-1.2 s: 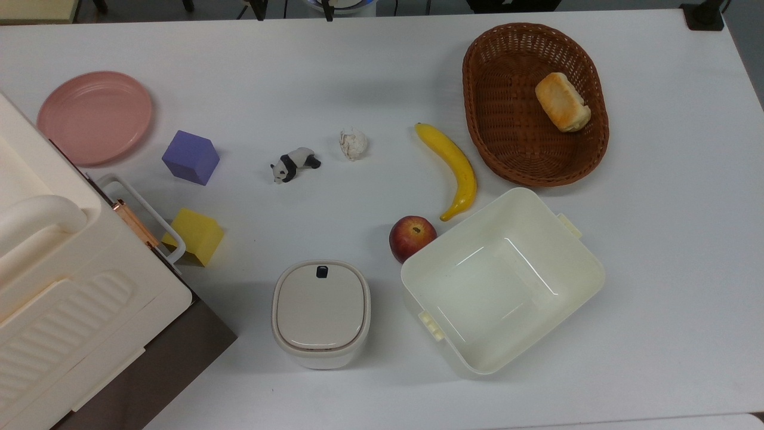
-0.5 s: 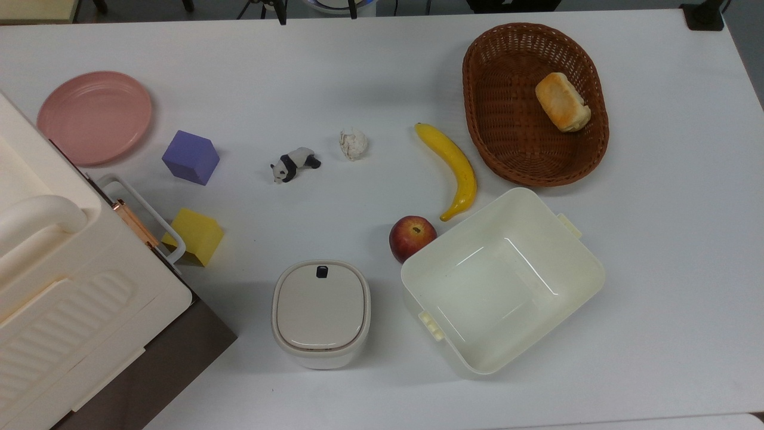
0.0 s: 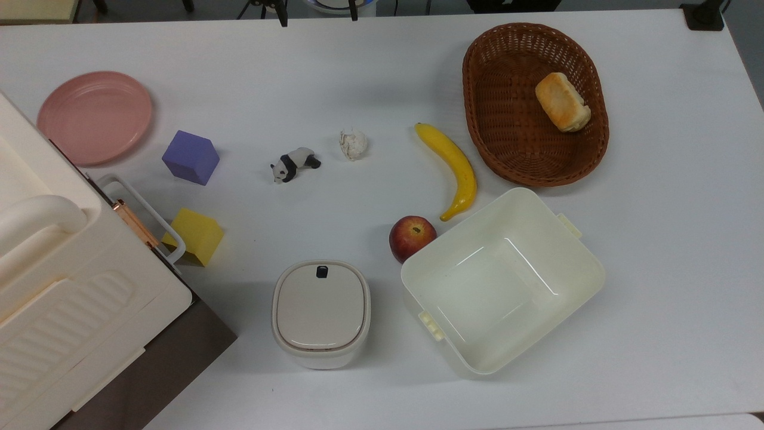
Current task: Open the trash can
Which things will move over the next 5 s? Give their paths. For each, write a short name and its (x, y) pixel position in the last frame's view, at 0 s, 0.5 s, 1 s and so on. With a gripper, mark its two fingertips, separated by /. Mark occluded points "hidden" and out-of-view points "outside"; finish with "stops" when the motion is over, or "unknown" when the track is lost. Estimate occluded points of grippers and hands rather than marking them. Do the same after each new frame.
black robot gripper: (284, 25)/(355, 19) (289, 29)/(358, 23) (299, 37)/(367, 30) (281, 36)/(350, 33) (266, 48)/(321, 49) (266, 78)/(287, 79) (274, 138)/(280, 138) (274, 198)/(280, 198) (294, 239)/(300, 239) (312, 265)/(318, 265) (321, 276)/(327, 276)

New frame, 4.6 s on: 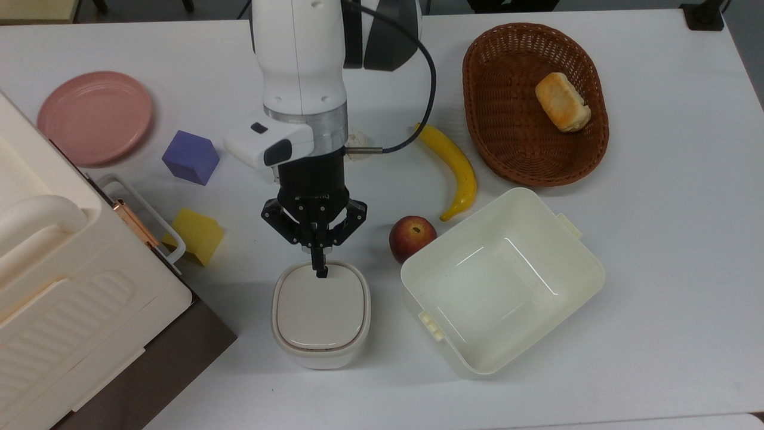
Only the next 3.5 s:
black robot gripper: (315, 270)/(321, 270) (323, 278)/(329, 278) (323, 279)/(330, 279) (322, 281)/(328, 281) (316, 267)/(323, 267) (325, 165)/(331, 165) (299, 65)/(339, 67) (259, 38)/(328, 45)

